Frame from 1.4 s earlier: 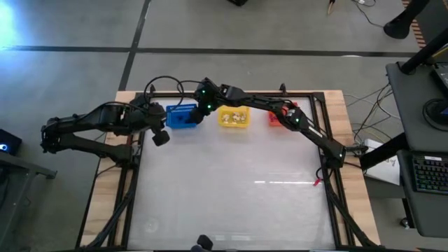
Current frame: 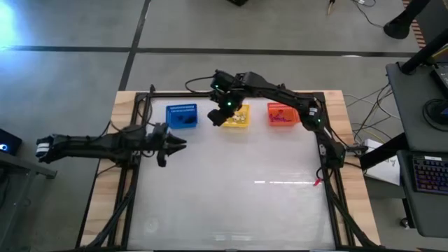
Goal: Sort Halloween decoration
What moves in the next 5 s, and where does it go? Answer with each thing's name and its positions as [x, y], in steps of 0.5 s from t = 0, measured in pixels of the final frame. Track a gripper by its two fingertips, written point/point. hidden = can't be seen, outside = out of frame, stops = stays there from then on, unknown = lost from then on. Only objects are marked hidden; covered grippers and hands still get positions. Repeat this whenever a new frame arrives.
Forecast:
robot's left gripper: [187, 142]/[187, 145] [181, 158]/[179, 161] [180, 161]/[179, 164] [182, 144]/[183, 147] [183, 147]/[183, 150] [183, 148]/[183, 151] [183, 148]/[183, 150] stops
robot's right gripper: [214, 125]/[217, 122] [217, 132]/[219, 129] [238, 160]/[238, 155] [253, 199]/[249, 190] [266, 234]/[260, 224] outside outside outside/[279, 251] [301, 231]/[294, 225] [309, 215]/[302, 210] [313, 207]/[307, 202]

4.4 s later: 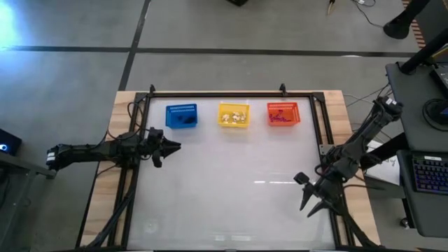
robot's right gripper: [307, 218]/[301, 213] [312, 208]/[306, 203] [312, 205]/[306, 201] [312, 204]/[306, 200] [308, 203]/[303, 198] stops

